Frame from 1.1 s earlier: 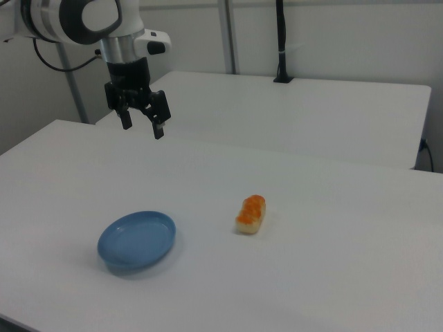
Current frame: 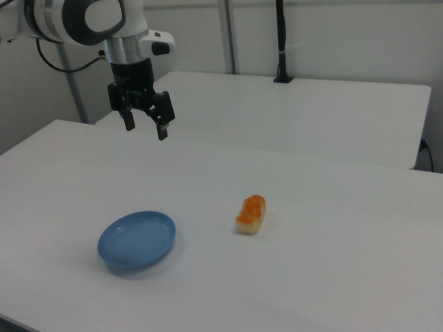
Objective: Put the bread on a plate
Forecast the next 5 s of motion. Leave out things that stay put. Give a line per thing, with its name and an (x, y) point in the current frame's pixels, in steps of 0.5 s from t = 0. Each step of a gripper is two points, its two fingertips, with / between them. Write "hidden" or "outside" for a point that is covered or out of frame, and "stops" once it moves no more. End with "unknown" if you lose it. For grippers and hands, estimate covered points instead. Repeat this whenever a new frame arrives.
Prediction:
orange-topped bread: (251, 214) (251, 214) (251, 214) (251, 214) (251, 214) (250, 212) (248, 210) (246, 208) (214, 213) (176, 218) (139, 223)
gripper: (162, 138)/(132, 130) (161, 141)/(131, 133) (179, 158)/(150, 150) (252, 188)/(224, 181) (276, 216)/(246, 211) (266, 218)/(237, 213) (266, 222)/(241, 217) (256, 213)/(245, 211) (204, 204)/(193, 202) (156, 211)/(144, 208) (144, 229)/(130, 225)

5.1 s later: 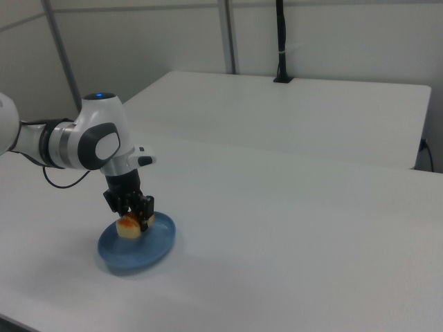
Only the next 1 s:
orange-topped bread: (135, 223) (133, 233) (132, 234)
gripper: (144, 230)/(130, 227) (150, 230)/(124, 223) (159, 179)/(134, 171)

